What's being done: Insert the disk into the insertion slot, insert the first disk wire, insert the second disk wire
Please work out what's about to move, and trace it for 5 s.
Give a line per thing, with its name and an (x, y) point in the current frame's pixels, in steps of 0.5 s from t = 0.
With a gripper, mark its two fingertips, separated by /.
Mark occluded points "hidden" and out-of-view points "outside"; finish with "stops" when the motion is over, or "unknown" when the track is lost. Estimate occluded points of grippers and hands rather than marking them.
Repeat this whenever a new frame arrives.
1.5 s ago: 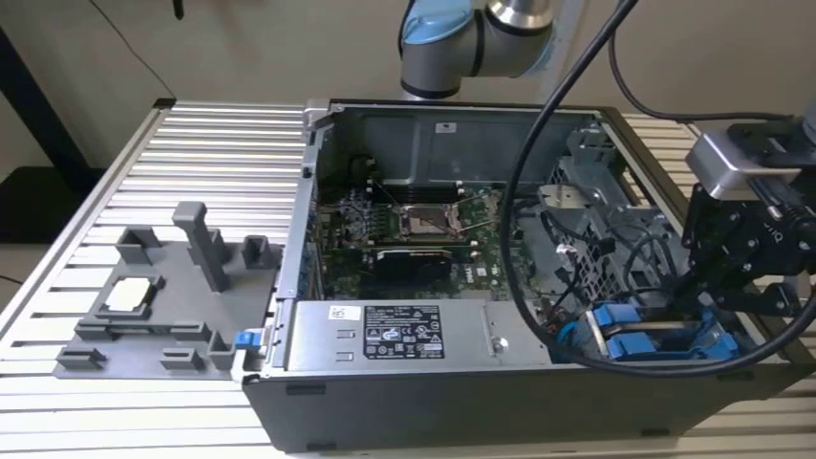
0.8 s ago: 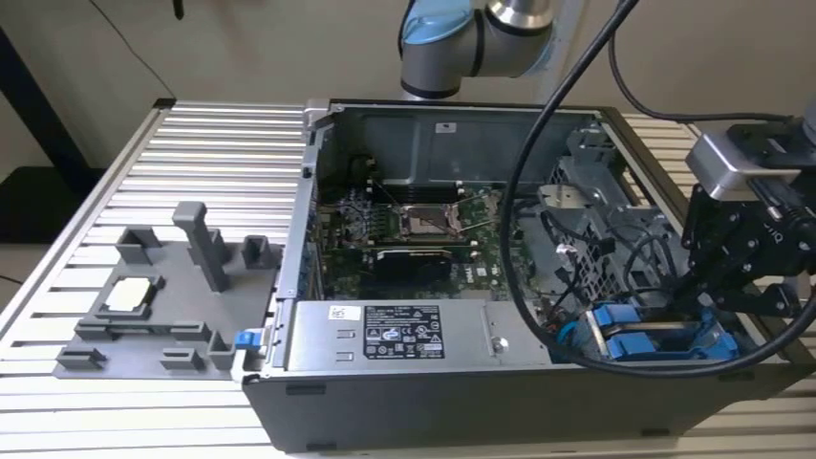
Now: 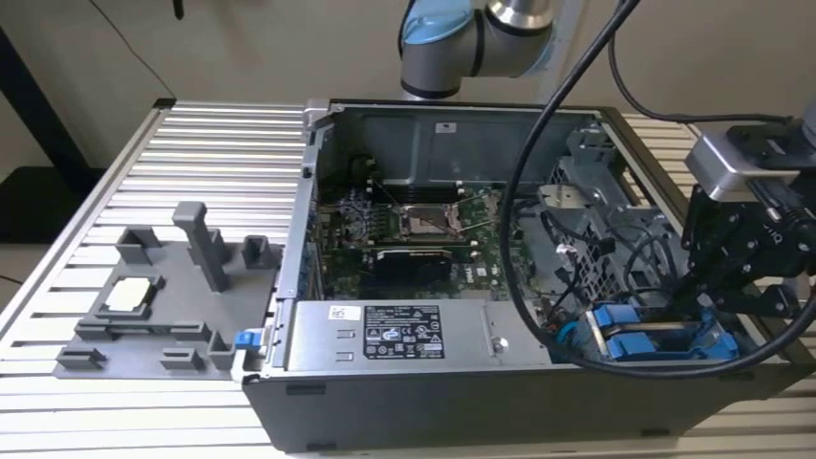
gripper: (679, 296)/(684, 305) (679, 297)/(684, 306) (677, 300)/(682, 308) (675, 302)/(680, 310) (675, 302)/(680, 310) (673, 298)/(682, 314) (682, 289)/(691, 304) (694, 275)/(704, 291) (705, 263)/(716, 280) (706, 262)/(717, 279) (700, 255)/(711, 270)

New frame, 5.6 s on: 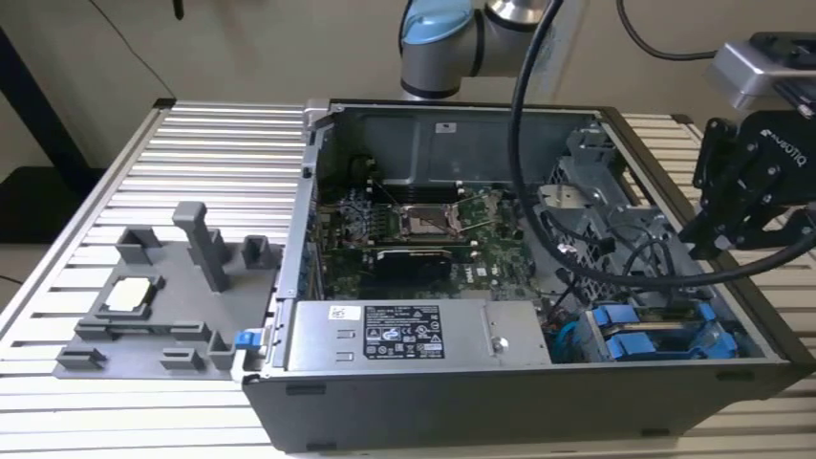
gripper: (689, 239)/(698, 253) (682, 230)/(691, 244) (670, 230)/(679, 244) (650, 230)/(658, 244) (627, 229)/(635, 244) (612, 227)/(619, 241) (607, 230)/(615, 243) (604, 232)/(612, 245) (600, 230)/(608, 242) stops

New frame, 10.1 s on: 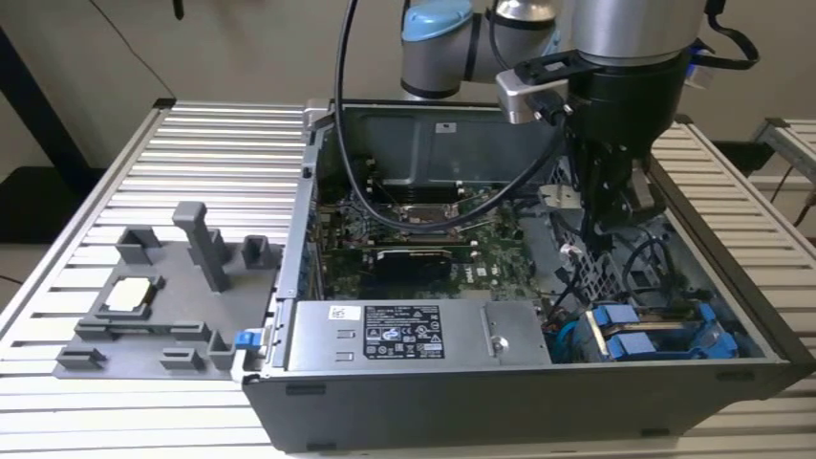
gripper: (593, 240)/(596, 244) (593, 239)/(595, 243) (592, 238)/(595, 243) (590, 236)/(597, 245) (591, 238)/(597, 247) (590, 240)/(596, 248) (589, 242)/(595, 249) (591, 244)/(593, 247) (591, 245)/(594, 248) (597, 252)/(600, 256) (606, 262)/(610, 266)

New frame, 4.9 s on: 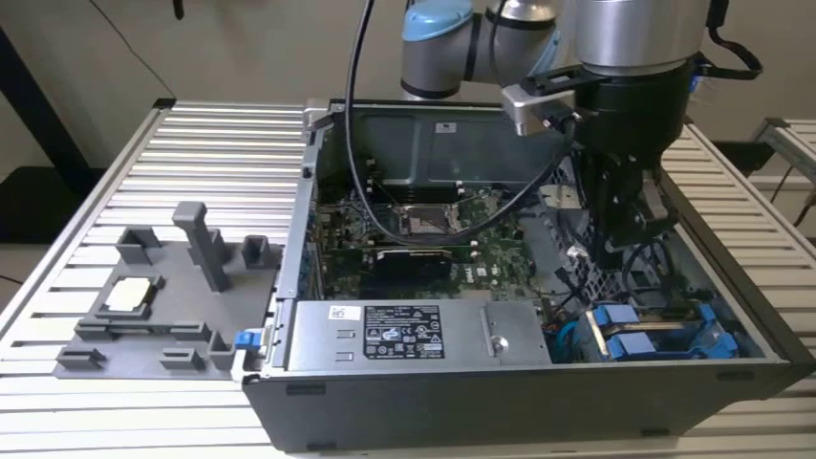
black SATA data cable: (584, 242) (591, 247) (598, 250) (603, 250) (608, 251) (613, 251) (616, 248) (620, 246) (621, 247) (622, 252) (621, 255)
gripper: (605, 260)/(608, 264) (614, 271)/(618, 275) (625, 282)/(629, 286) (637, 293)/(641, 297) (637, 288)/(640, 293) (631, 278)/(634, 282) (635, 271)/(638, 275) (639, 269)/(642, 274) (640, 271)/(644, 276) (640, 276)/(643, 281) (646, 282)/(649, 288)

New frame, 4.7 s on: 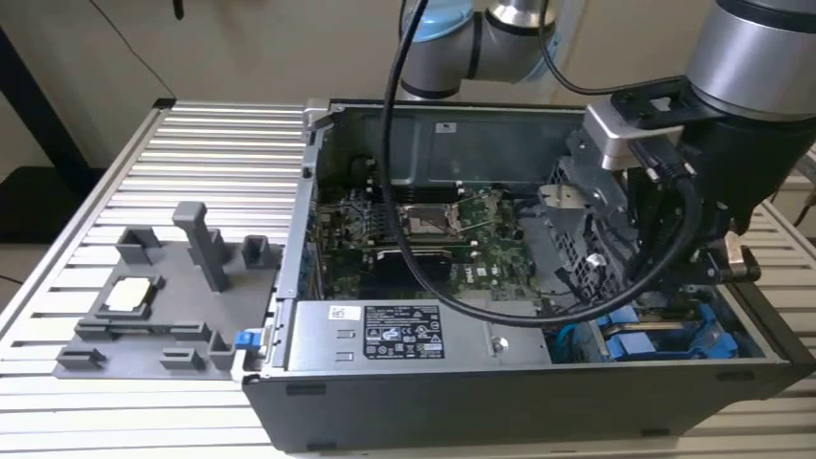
gripper: (641, 279)/(645, 284) (650, 284)/(653, 290) (654, 284)/(657, 289) (654, 282)/(657, 287) (655, 284)/(658, 290) (654, 288)/(657, 294) stops

